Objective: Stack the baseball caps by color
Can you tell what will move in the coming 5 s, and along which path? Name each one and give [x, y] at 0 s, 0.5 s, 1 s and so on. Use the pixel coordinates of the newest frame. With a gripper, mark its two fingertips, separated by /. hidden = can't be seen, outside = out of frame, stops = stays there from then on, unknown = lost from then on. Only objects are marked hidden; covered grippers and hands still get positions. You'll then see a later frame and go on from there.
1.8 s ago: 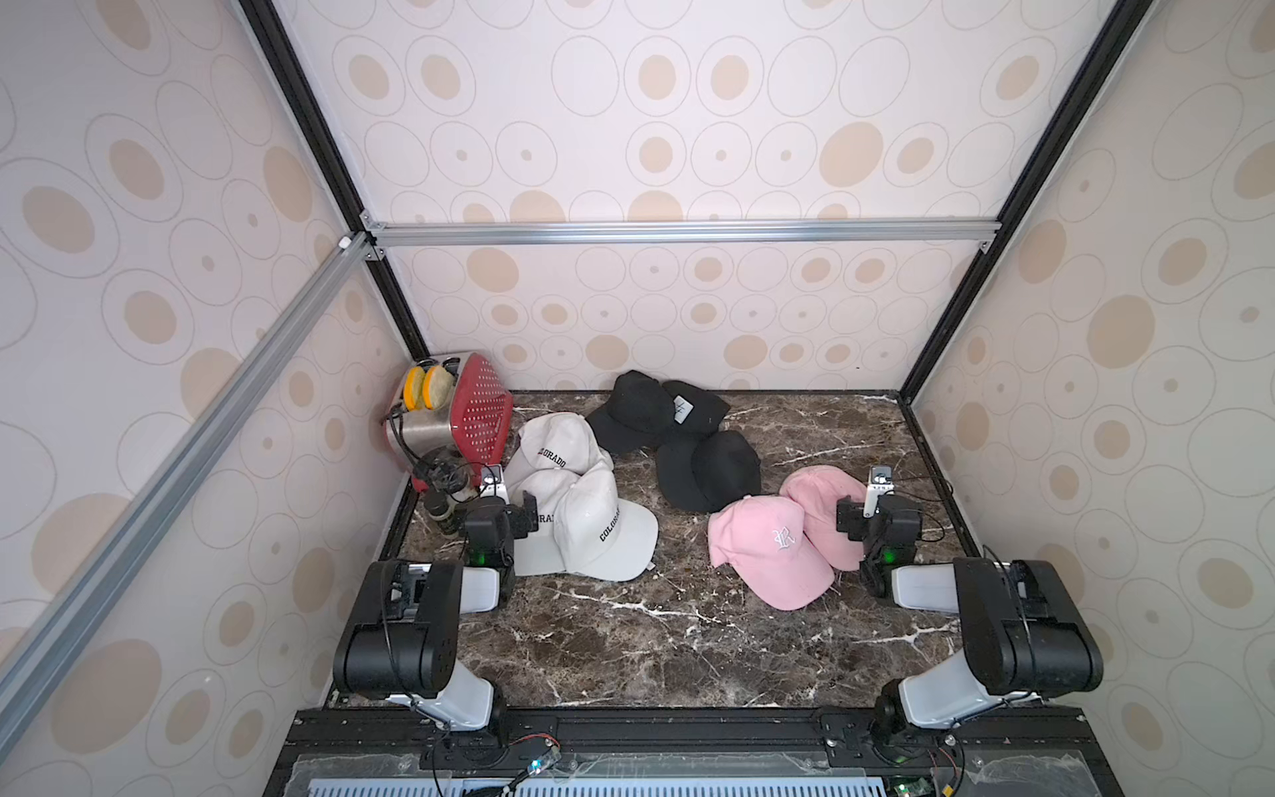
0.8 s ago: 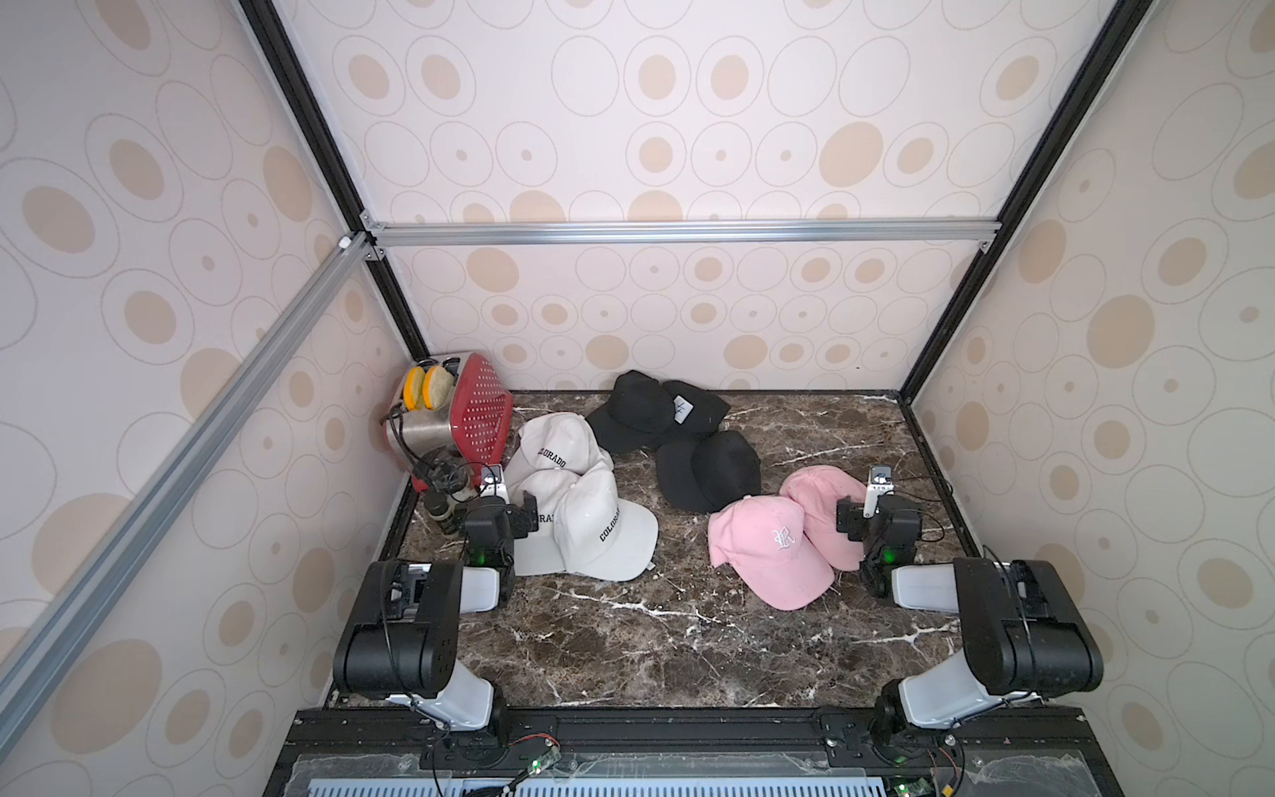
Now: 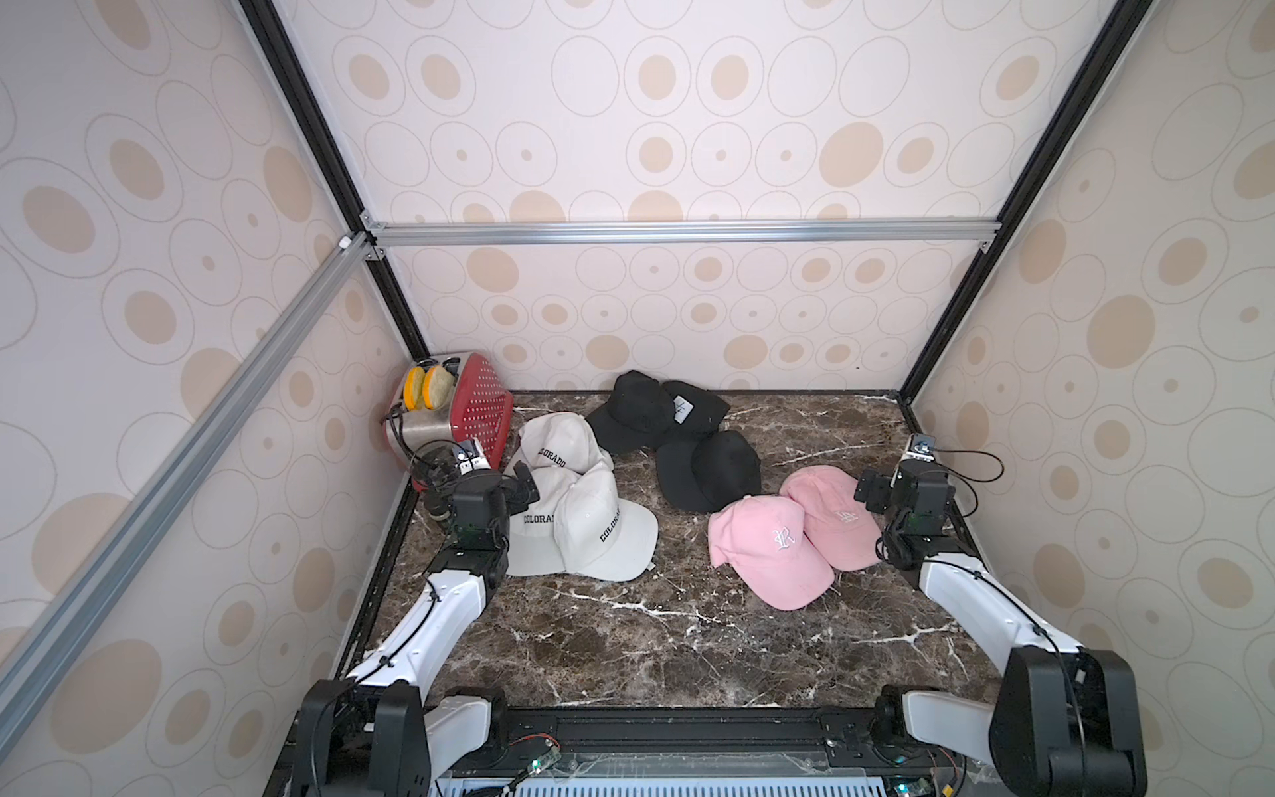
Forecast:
pink baseball cap: [769, 548] [769, 548] [769, 550] [752, 557] [739, 562] [738, 563] [729, 566] stops
robot's left gripper: [470, 482]/[521, 464] [570, 522]/[615, 511] [617, 550]/[660, 548] [634, 552]/[676, 553] [640, 552]/[681, 554] [640, 558]/[681, 559] [646, 569]/[685, 568] [652, 569]/[691, 569] [653, 566]/[691, 565] [653, 564]/[692, 564] [637, 546]/[679, 546]
robot's right gripper: [872, 470]/[930, 484] [808, 507]/[850, 520] [776, 530]/[810, 536] [763, 539]/[797, 540] [744, 569]/[783, 564] [747, 578]/[787, 573] [738, 602]/[774, 596] [731, 605]/[766, 597] [747, 554]/[788, 550] [738, 550]/[776, 542] [826, 502]/[875, 513]

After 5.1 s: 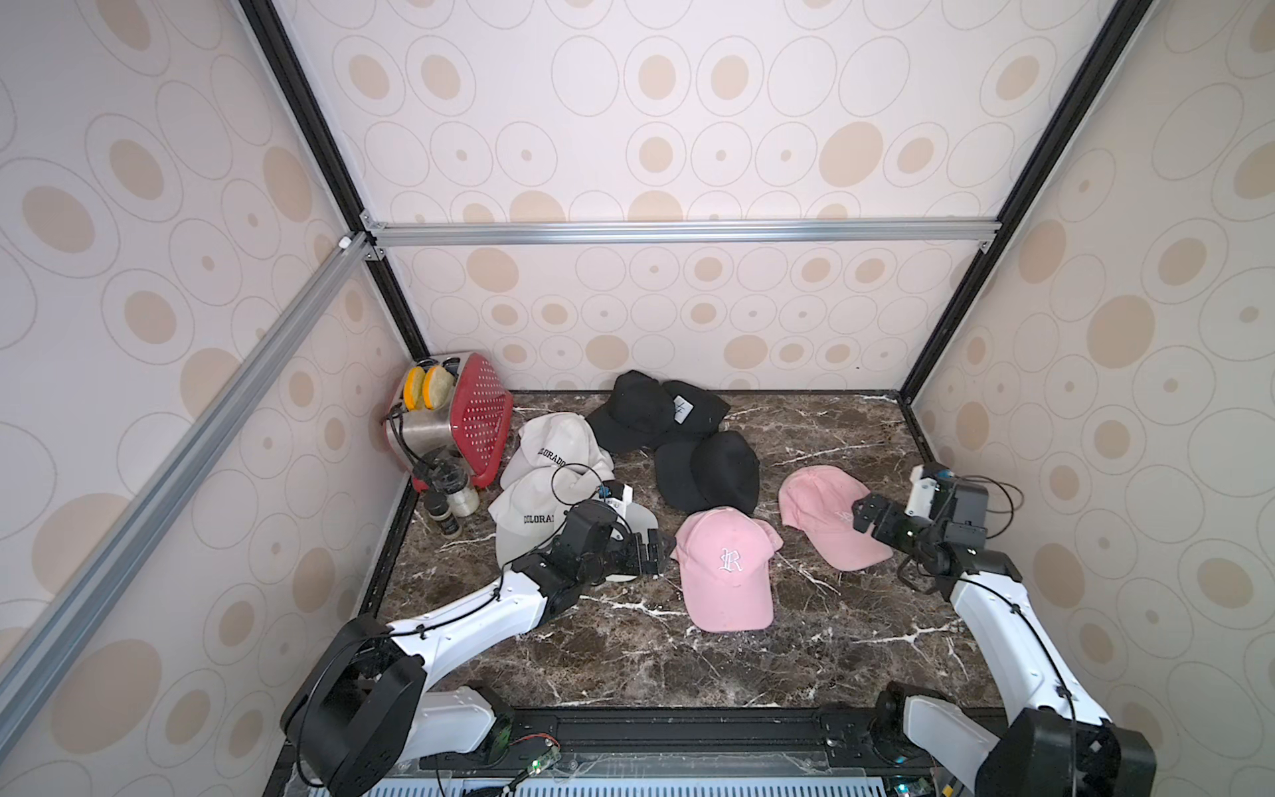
pink baseball cap: [831, 514] [831, 514] [830, 512] [830, 508] [835, 501] [838, 481] [814, 446] [792, 442] [778, 445] [775, 458] [725, 484]
robot's left gripper: [633, 542]/[675, 542] [625, 545]/[669, 546] [631, 547]/[673, 550] [641, 544]/[681, 548] [643, 546]/[682, 549] [669, 500]/[708, 504] [692, 474]/[719, 462] [710, 448]/[723, 426] [731, 444]/[737, 426] [734, 437]/[735, 435] [718, 443]/[719, 443]
robot's right gripper: [854, 505]/[901, 527] [861, 538]/[887, 575] [857, 537]/[868, 568] [862, 534]/[867, 550] [867, 525]/[868, 527] [864, 494]/[865, 496] [847, 467]/[847, 469] [821, 462]/[822, 463] [807, 475]/[808, 476] [807, 493]/[808, 493] [785, 517]/[824, 518]

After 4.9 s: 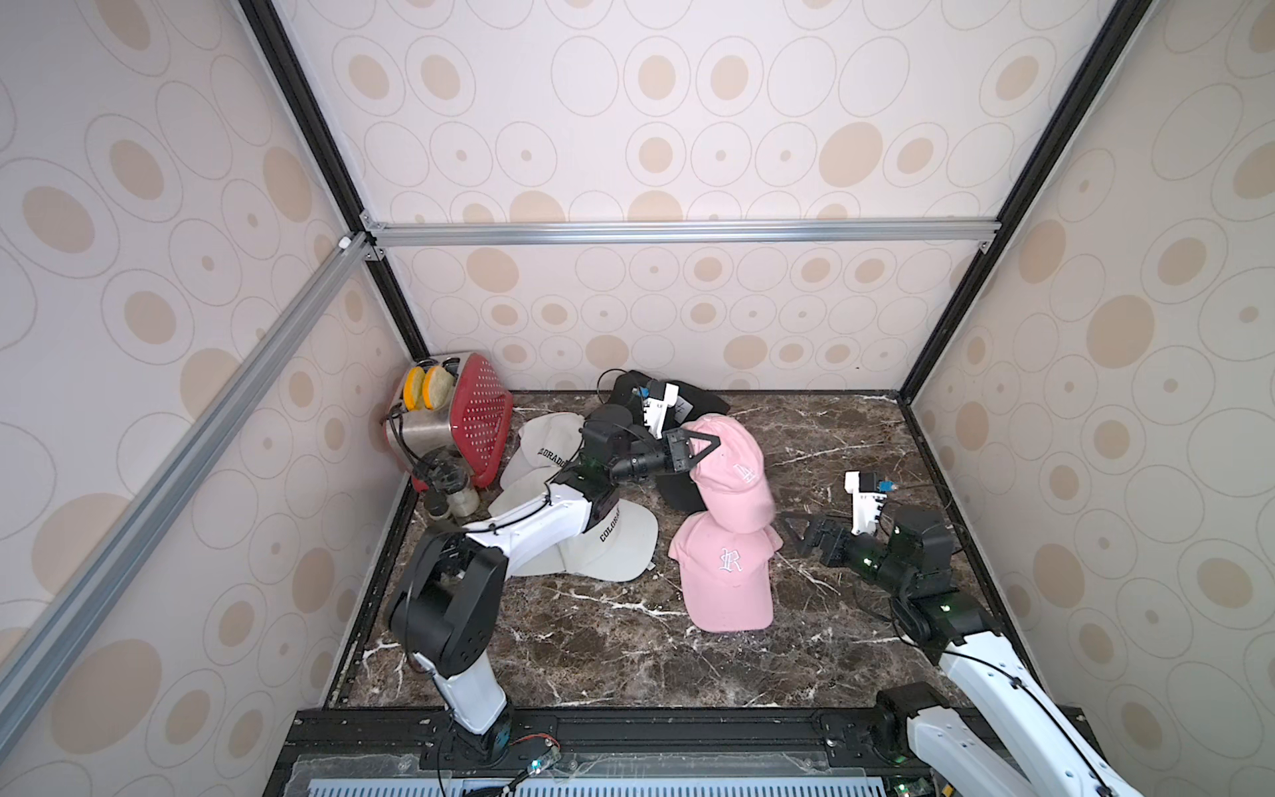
pink baseball cap: [729, 472] [707, 530] [693, 578] [690, 598] [691, 603] [710, 576] [726, 577] [742, 584] [751, 592] [746, 589] [743, 584]
robot's left gripper: [719, 442]/[720, 442] [707, 502]/[707, 503] [689, 569]/[688, 571] [683, 593]/[681, 595] [681, 595]/[680, 598] [687, 569]/[687, 571] [711, 528]/[712, 529] [711, 545]/[712, 545] [730, 574]/[731, 575] [727, 569]/[728, 570] [714, 555]/[721, 556]
robot's right gripper: [783, 514]/[818, 518] [785, 514]/[824, 495] [765, 551]/[780, 509] [736, 576]/[737, 537] [728, 582]/[725, 560] [752, 561]/[752, 559] [768, 549]/[769, 547] [778, 543]/[779, 543] [799, 554]/[801, 553] [787, 545]/[788, 545] [779, 533]/[783, 532]

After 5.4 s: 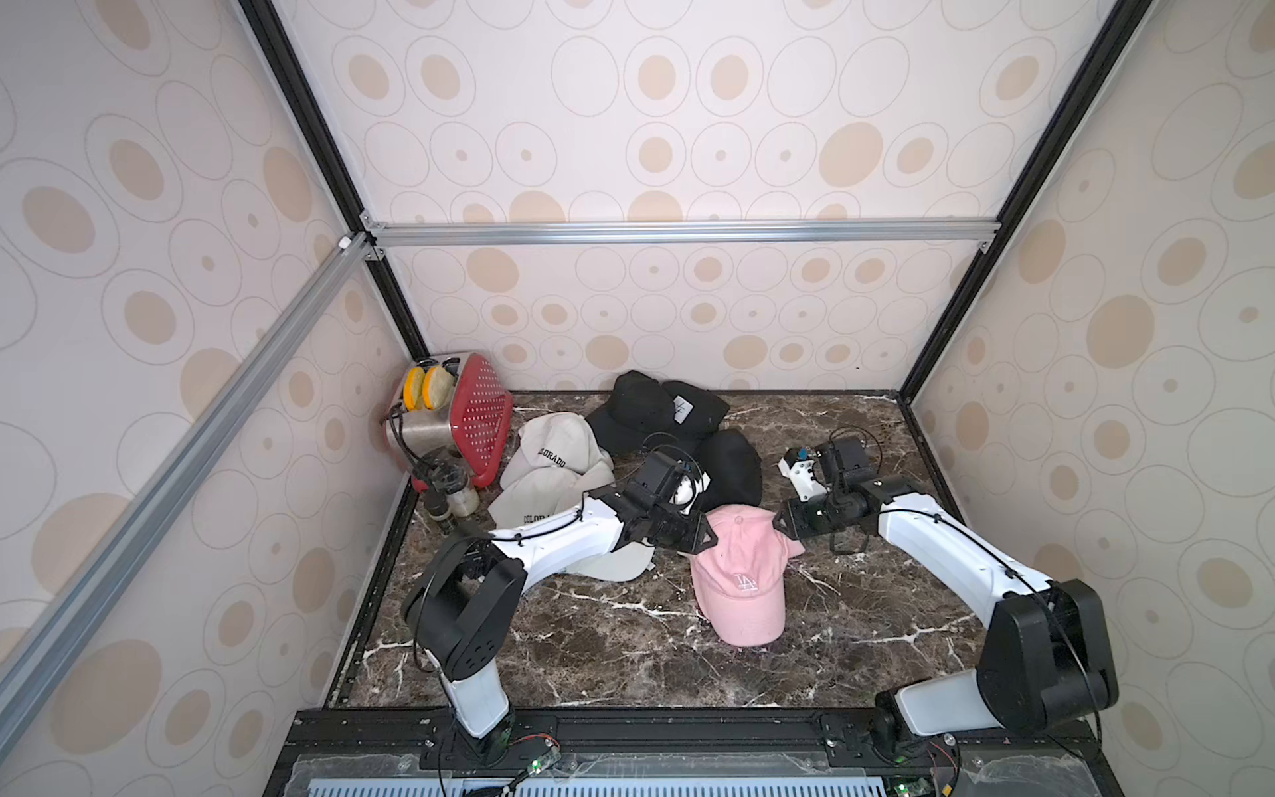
robot's left gripper: [705, 539]/[716, 540] [687, 523]/[715, 528] [683, 499]/[726, 511] [716, 533]/[749, 541] [710, 525]/[746, 532] [703, 476]/[743, 493] [670, 498]/[712, 519] [666, 498]/[708, 518] [661, 510]/[703, 530] [656, 490]/[701, 507] [625, 481]/[675, 488]
robot's right gripper: [775, 524]/[790, 521] [776, 508]/[810, 504] [774, 494]/[821, 489] [750, 506]/[786, 513] [751, 504]/[784, 515] [776, 521]/[817, 523] [751, 525]/[778, 526] [745, 516]/[775, 519] [748, 518]/[781, 521] [765, 516]/[806, 517] [785, 530]/[836, 523]

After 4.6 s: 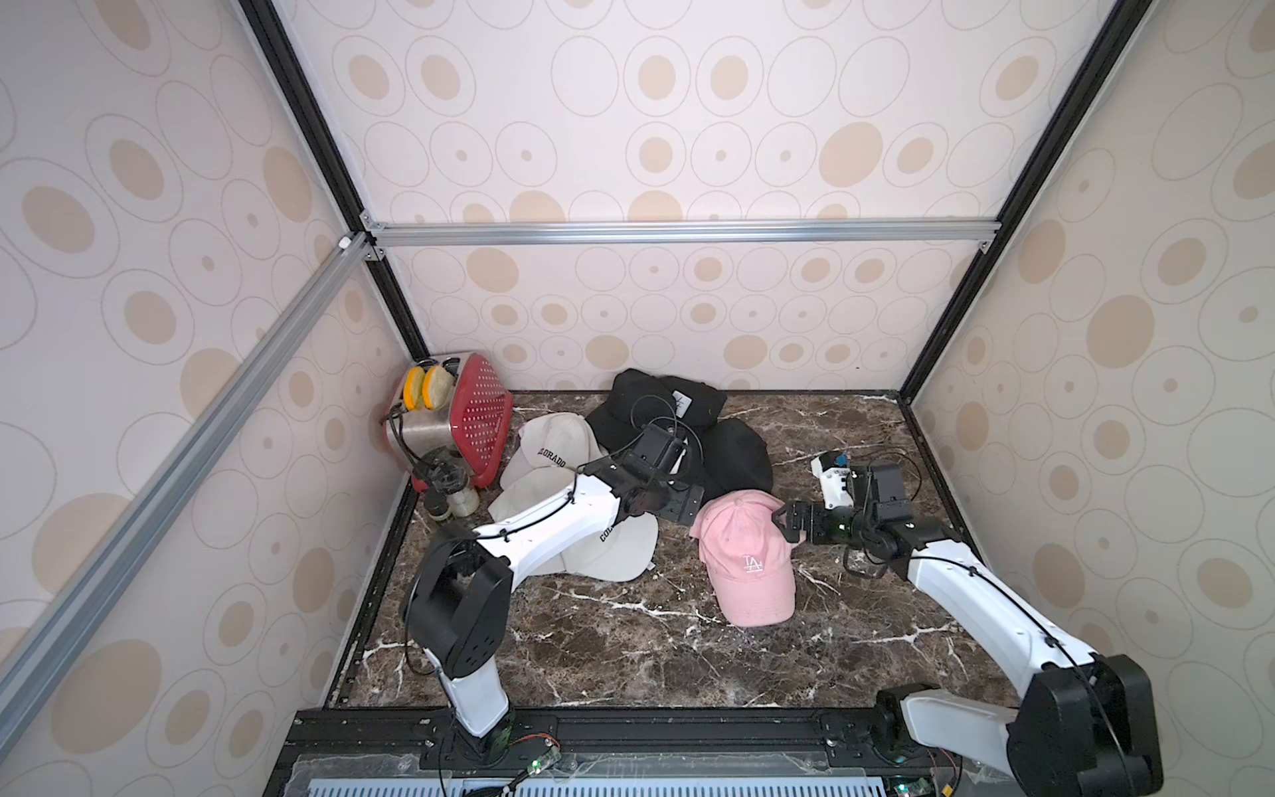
pink baseball cap: [747, 548] [747, 548] [747, 548] [761, 545] [783, 540] [804, 525] [823, 496] [835, 480] stops
pink baseball cap: [749, 560] [749, 560] [749, 560] [764, 556] [785, 549] [806, 532] [825, 502] [838, 486] stops
plain black cap: [719, 458] [719, 458] [718, 458] [722, 458] [729, 457] [737, 452] [746, 443] stops
robot's left gripper: [648, 487]/[694, 502] [621, 485]/[672, 491] [625, 500]/[674, 506] [628, 506]/[676, 512] [627, 506]/[675, 513] [629, 508]/[677, 515] [627, 510]/[675, 517] [623, 509]/[672, 516] [625, 509]/[674, 517] [636, 510]/[683, 513] [616, 502]/[664, 500]
robot's right gripper: [774, 517]/[817, 517] [779, 535]/[830, 525] [743, 556]/[791, 536] [730, 546]/[777, 529] [756, 539]/[805, 529] [792, 529]/[841, 520] [809, 489]/[854, 483] [824, 474]/[868, 468] [833, 454]/[881, 451] [778, 471]/[813, 491] [743, 463]/[765, 498]

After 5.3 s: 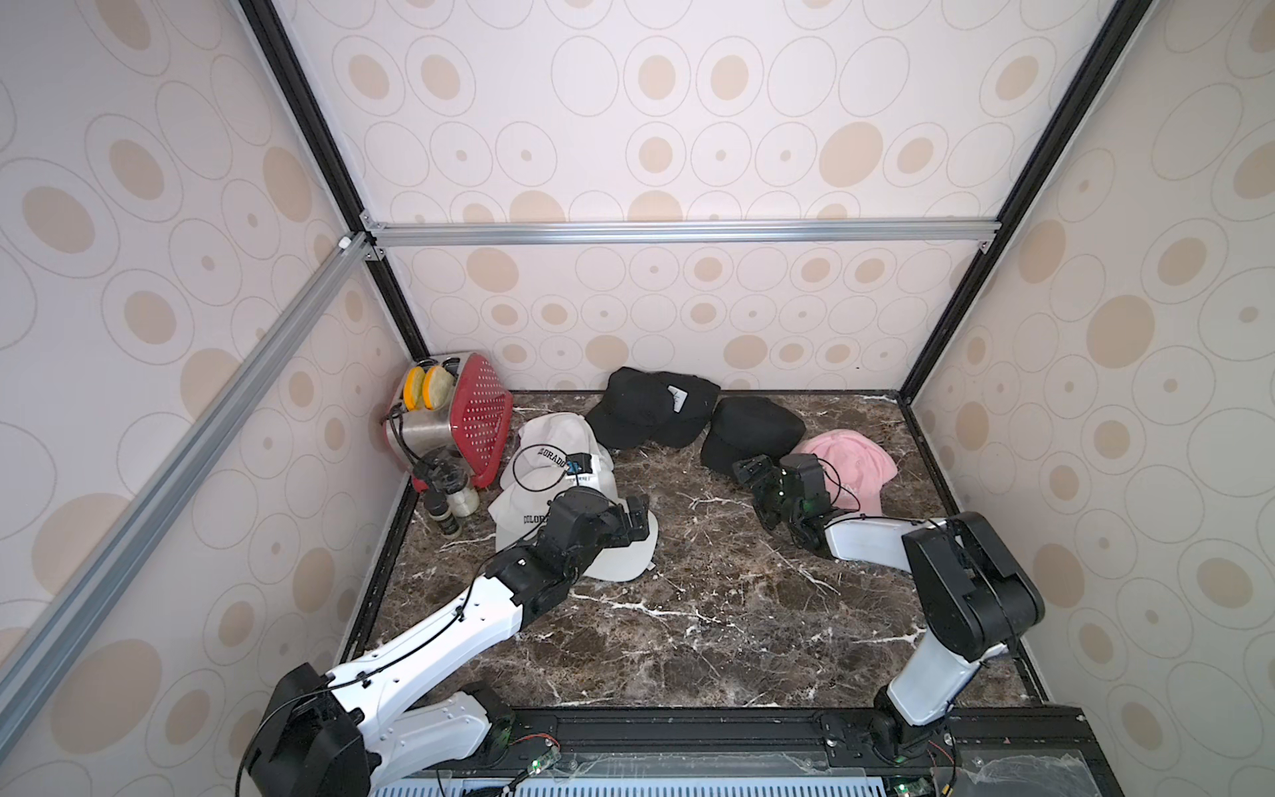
plain black cap: [751, 438] [752, 438] [753, 436] [753, 426] [756, 422] [763, 426] [751, 450] [751, 490] [742, 513] [731, 526] [721, 536]
robot's left gripper: [594, 503]/[644, 496] [563, 509]/[615, 499] [564, 510]/[616, 500] [563, 512]/[615, 502] [568, 513]/[620, 505] [579, 490]/[632, 484] [584, 500]/[636, 496] [598, 508]/[649, 509] [604, 512]/[654, 513] [610, 514]/[658, 517] [614, 516]/[663, 519]
robot's right gripper: [734, 465]/[752, 500] [723, 462]/[736, 493] [722, 450]/[732, 480] [727, 458]/[730, 467] [732, 457]/[734, 460] [746, 470]/[748, 472] [747, 485]/[749, 487] [754, 538]/[756, 540] [749, 557]/[751, 560] [736, 565]/[738, 568] [755, 570]/[780, 607]

